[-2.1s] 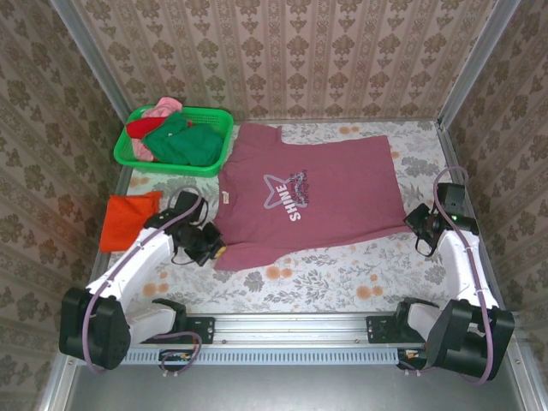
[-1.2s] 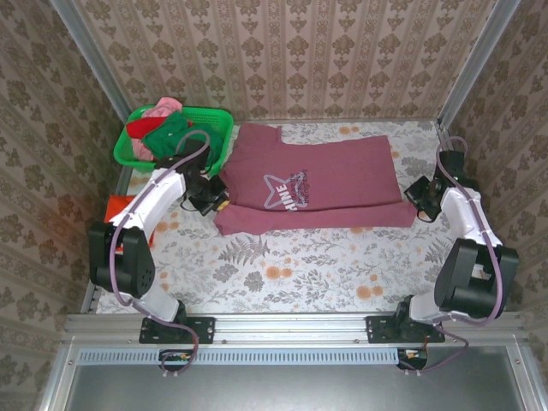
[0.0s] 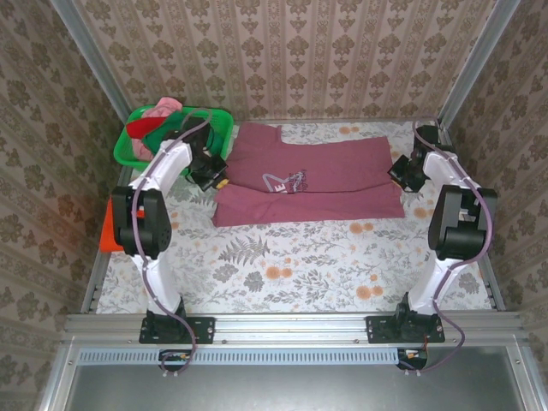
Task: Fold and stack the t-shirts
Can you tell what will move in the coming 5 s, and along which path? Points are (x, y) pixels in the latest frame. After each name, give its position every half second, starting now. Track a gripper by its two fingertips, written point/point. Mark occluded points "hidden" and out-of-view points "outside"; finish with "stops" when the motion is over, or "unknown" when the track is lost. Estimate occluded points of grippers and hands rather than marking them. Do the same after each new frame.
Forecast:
mauve t-shirt: (307, 178) (307, 177) (307, 178) (307, 178) (306, 179) (305, 180) (304, 181) (304, 182) (304, 182) (307, 195) (308, 217)
robot's left gripper: (224, 184)/(224, 184) (227, 179)/(227, 179) (222, 184)/(240, 169) (226, 212)/(235, 204) (231, 212)/(232, 211) (230, 216)/(230, 216) (222, 223)/(222, 222) (218, 229)/(218, 229) (229, 203)/(235, 197) (238, 211)/(247, 204) (240, 247)/(252, 242)
robot's right gripper: (396, 182)/(396, 182) (394, 183)/(394, 183) (386, 176)/(400, 188) (316, 187)/(330, 191) (263, 203)/(273, 204) (258, 208)/(266, 209) (262, 206)/(262, 206) (270, 205)/(272, 206) (306, 193)/(322, 198) (341, 202)/(357, 210) (364, 243)/(381, 253)

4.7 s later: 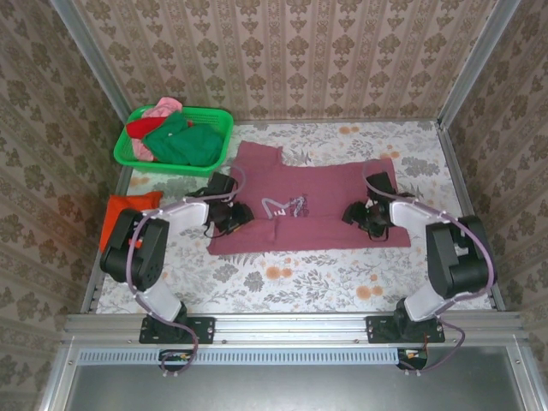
mauve t-shirt: (308, 204) (308, 225) (308, 225) (308, 226) (310, 226) (318, 225) (327, 224) stops
robot's left gripper: (239, 226)/(249, 220) (237, 251)/(250, 245) (226, 204)/(244, 196) (224, 180)/(244, 176) (219, 189)/(246, 182) (224, 173)/(251, 168) (244, 153)/(264, 153) (254, 171)/(267, 171) (261, 175)/(261, 175) (268, 176)/(268, 176) (268, 176)/(268, 176)
robot's right gripper: (348, 220)/(364, 229) (369, 246)/(386, 258) (367, 216)/(382, 227) (364, 219)/(380, 228) (341, 204)/(357, 210) (364, 201)/(379, 210) (373, 189)/(388, 199) (372, 187)/(387, 197) (372, 188)/(386, 199) (407, 173)/(421, 185) (419, 174)/(426, 180)

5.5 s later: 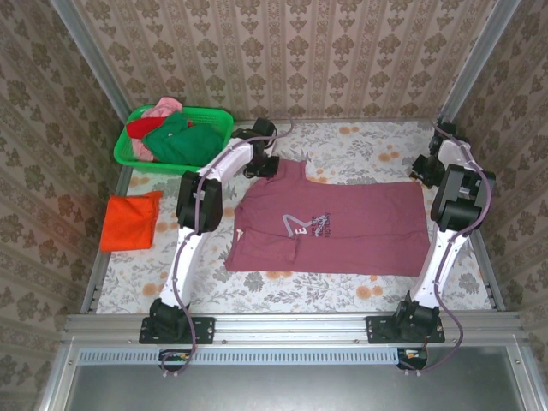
mauve t-shirt: (328, 224) (328, 224) (327, 221) (327, 221) (328, 229) (329, 238) stops
robot's left gripper: (269, 176)/(270, 176) (271, 176)/(271, 176) (268, 150)/(269, 150) (268, 164)/(268, 164) (262, 180)/(262, 180) (255, 201)/(255, 201) (251, 215)/(251, 215) (248, 226)/(249, 226) (236, 233)/(254, 235) (264, 220)/(281, 222) (257, 232)/(272, 232)
robot's right gripper: (415, 180)/(421, 184) (418, 182)/(418, 182) (422, 173)/(422, 173) (423, 188)/(423, 188) (426, 210)/(426, 210) (431, 224)/(431, 224) (431, 239)/(431, 239) (424, 253)/(424, 253) (417, 247)/(431, 261) (363, 224)/(376, 229) (340, 238)/(345, 239)

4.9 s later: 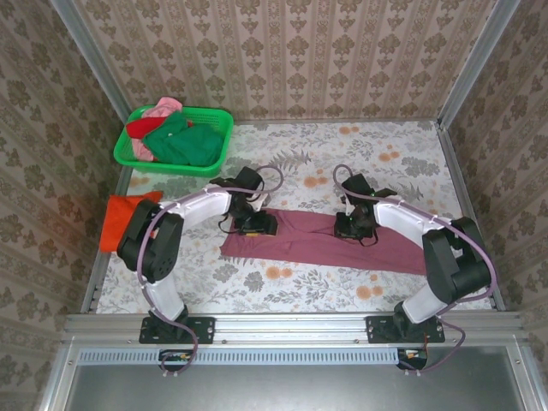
mauve t-shirt: (329, 240) (329, 240) (329, 240) (328, 240) (327, 241) (328, 243) (330, 245) (329, 237) (326, 219) (325, 214) (328, 212)
robot's left gripper: (258, 234)/(273, 234) (245, 212)/(261, 209) (226, 223)/(243, 217) (223, 228)/(241, 223) (223, 232)/(241, 227) (223, 234)/(241, 229) (247, 242)/(256, 240) (260, 218)/(265, 217) (265, 170)/(280, 169) (223, 170)/(254, 172) (195, 210)/(226, 203)
robot's right gripper: (339, 235)/(345, 236) (338, 252)/(343, 252) (308, 229)/(317, 229) (304, 251)/(309, 251) (293, 240)/(301, 239) (300, 252)/(300, 252) (299, 234)/(315, 233) (339, 215)/(357, 219) (348, 215)/(368, 218) (295, 182)/(314, 182) (264, 182)/(283, 182)

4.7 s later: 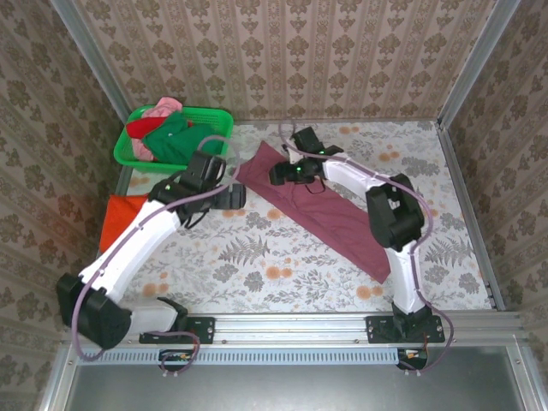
mauve t-shirt: (325, 214) (331, 211) (364, 209) (375, 211) (360, 206) (335, 200) (330, 201) (330, 201) (309, 199) stops
robot's left gripper: (206, 193)/(238, 194) (193, 211)/(224, 203) (244, 188)/(273, 197) (259, 185)/(285, 198) (260, 185)/(286, 199) (253, 192)/(280, 207) (297, 226)/(303, 233) (296, 248)/(298, 250) (296, 252)/(300, 256) (287, 239)/(298, 247) (253, 227)/(279, 236)
robot's right gripper: (273, 179)/(292, 178) (275, 174)/(294, 176) (327, 154)/(346, 161) (359, 199)/(382, 205) (344, 216)/(361, 220) (305, 214)/(322, 215) (345, 176)/(360, 184) (347, 166)/(353, 170) (310, 157)/(318, 161) (313, 159)/(337, 168) (322, 210)/(346, 218)

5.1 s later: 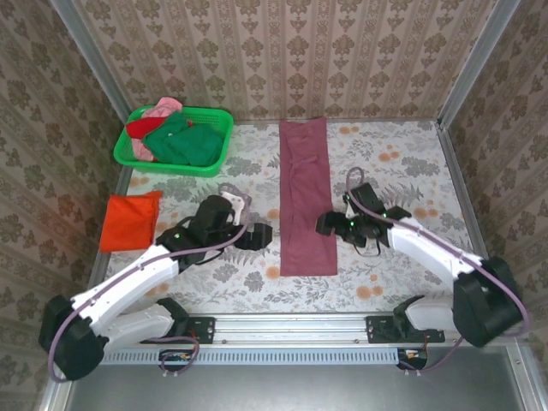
mauve t-shirt: (307, 199) (307, 199) (307, 199) (307, 199) (307, 199) (307, 199) (308, 197) (306, 185) (306, 181) stops
robot's left gripper: (244, 226)/(270, 232) (246, 256)/(268, 249) (261, 264)/(280, 256) (274, 267)/(289, 262) (287, 269)/(287, 269) (283, 267)/(284, 267) (281, 244)/(281, 244) (282, 208)/(283, 208) (281, 192)/(281, 192) (283, 191)/(283, 190) (270, 190)/(290, 176)
robot's right gripper: (320, 228)/(343, 236) (330, 260)/(345, 268) (328, 268)/(332, 270) (329, 269)/(329, 269) (327, 269)/(327, 269) (332, 274)/(333, 275) (326, 255)/(328, 256) (325, 209)/(326, 209) (321, 201)/(322, 202) (320, 194)/(323, 196) (315, 181)/(329, 191)

